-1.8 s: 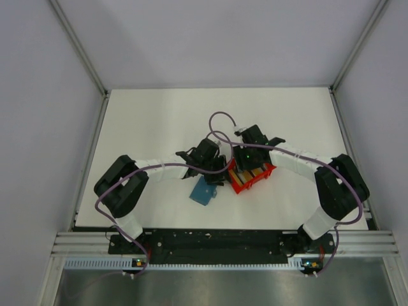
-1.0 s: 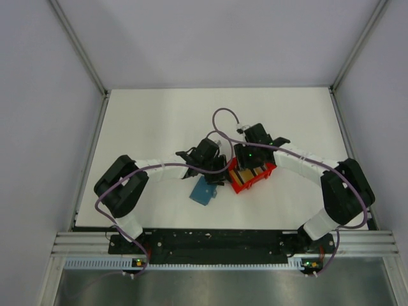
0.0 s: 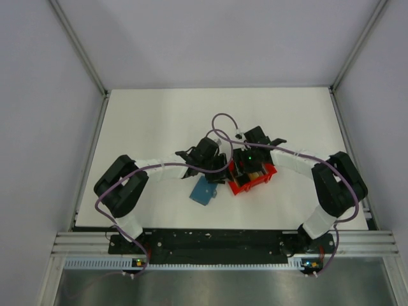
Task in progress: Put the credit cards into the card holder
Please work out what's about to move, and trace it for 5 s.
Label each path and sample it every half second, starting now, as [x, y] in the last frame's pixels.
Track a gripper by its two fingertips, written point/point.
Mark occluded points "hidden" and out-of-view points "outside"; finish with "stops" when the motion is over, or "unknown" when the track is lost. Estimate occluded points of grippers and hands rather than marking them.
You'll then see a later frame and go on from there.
gold credit card: [252, 175] [252, 174] [252, 173] [248, 173] [243, 173] [243, 172] [248, 169] [248, 171] [249, 172] stops
robot's right gripper: [235, 175]/[246, 173] [239, 173]/[248, 171] [241, 172]/[247, 171] [242, 171]/[244, 171] [241, 171]/[244, 171] [242, 171]/[243, 171] [251, 161]/[252, 160] [254, 162]/[254, 161] [244, 168]/[247, 167] [234, 171]/[240, 170] [235, 172]/[241, 171]

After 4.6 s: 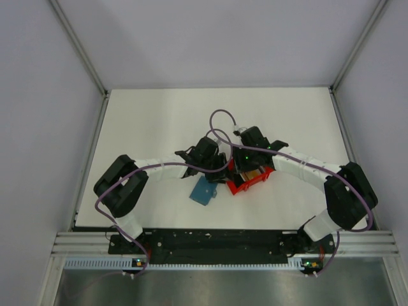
gold credit card: [251, 173] [248, 175] [246, 176] [244, 175] [242, 174] [240, 173] [240, 172] [239, 173] stops
robot's right gripper: [234, 171]/[241, 169] [237, 172]/[239, 171] [234, 173]/[243, 171] [238, 172]/[239, 171] [238, 168]/[247, 165] [245, 168]/[263, 164] [244, 164]/[254, 162] [238, 168]/[244, 167] stops

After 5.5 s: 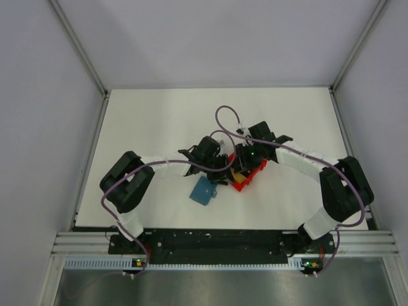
robot's right gripper: [235, 172]/[239, 171] [237, 168]/[249, 164] [238, 169]/[249, 165] [241, 166]/[244, 165] [239, 166]/[243, 165] [237, 165]/[240, 164] [237, 165]/[239, 164] [236, 161]/[244, 159] [239, 160]/[241, 159] [238, 161]/[241, 160] [236, 161]/[239, 160]

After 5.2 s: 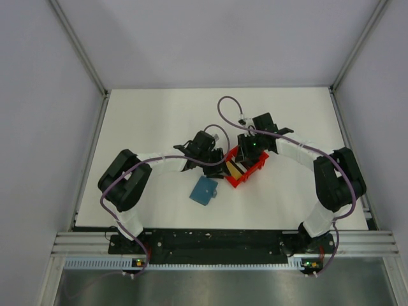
robot's left gripper: [224, 176]/[231, 174] [223, 177]/[230, 174] [223, 177]/[230, 175] [223, 177]/[230, 175] [223, 177]/[230, 175] [223, 177]/[230, 175] [224, 176]/[231, 173] [225, 175]/[231, 173] [225, 174]/[232, 172] [217, 168]/[228, 166] [188, 163]/[208, 157]
robot's right gripper: [236, 161]/[239, 161] [236, 161]/[238, 160] [235, 162]/[237, 161] [236, 161]/[237, 161] [236, 161]/[238, 161] [239, 160]/[240, 160] [244, 161]/[245, 161] [249, 160]/[250, 160] [252, 163]/[252, 163] [254, 151]/[254, 151] [248, 150]/[248, 150]

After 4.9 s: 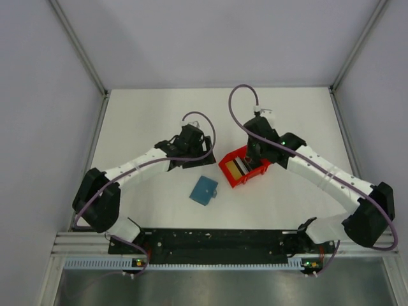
black credit card: [252, 160] hidden hidden hidden hidden [225, 200] [219, 194] [220, 193] [221, 193] [217, 191] [206, 186]
robot's left gripper: [196, 164]/[214, 160] [164, 179]/[184, 170] [158, 190]/[178, 181] [158, 194]/[177, 185] [164, 192]/[182, 183] [178, 190]/[190, 186] [189, 190]/[189, 190] [191, 189]/[191, 189] [192, 189]/[192, 189] [195, 192]/[195, 192] [192, 193]/[192, 193]
robot's right gripper: [250, 151]/[250, 151] [228, 165]/[228, 165] [212, 176]/[212, 176] [219, 186]/[219, 186] [220, 195]/[220, 195] [226, 197]/[226, 197] [221, 194]/[221, 194] [220, 190]/[220, 190] [223, 191]/[223, 191] [220, 191]/[220, 191] [208, 186]/[208, 186]

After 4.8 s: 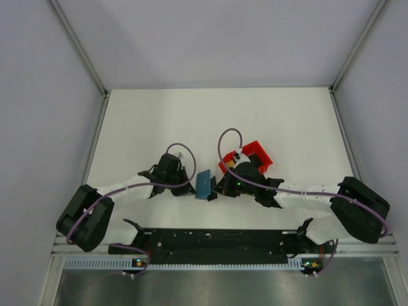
blue card holder: [205, 185] [199, 185] [196, 185] [194, 185] [194, 186] [193, 187] [194, 187] [198, 192] [201, 196] [197, 196] [191, 198]
black credit card: [213, 189] [199, 186] [193, 187] [194, 187] [194, 187] [194, 187] [194, 188] [205, 187] [215, 187] [214, 190] [213, 190]
robot's left gripper: [195, 192]/[195, 192] [190, 192]/[190, 192] [184, 190]/[184, 190] [173, 189]/[184, 185] [177, 177]/[192, 170] [182, 180]/[195, 174] [188, 175]/[188, 174] [193, 183]/[193, 183] [192, 184]/[192, 184] [186, 186]/[186, 186] [171, 196]/[171, 196]
robot's right gripper: [214, 188]/[214, 188] [200, 183]/[200, 183] [195, 187]/[195, 187] [194, 188]/[194, 188] [193, 188]/[193, 188] [193, 187]/[193, 187] [192, 187]/[192, 187] [211, 184]/[211, 184] [218, 189]/[218, 189] [216, 190]/[216, 190] [213, 189]/[213, 189]

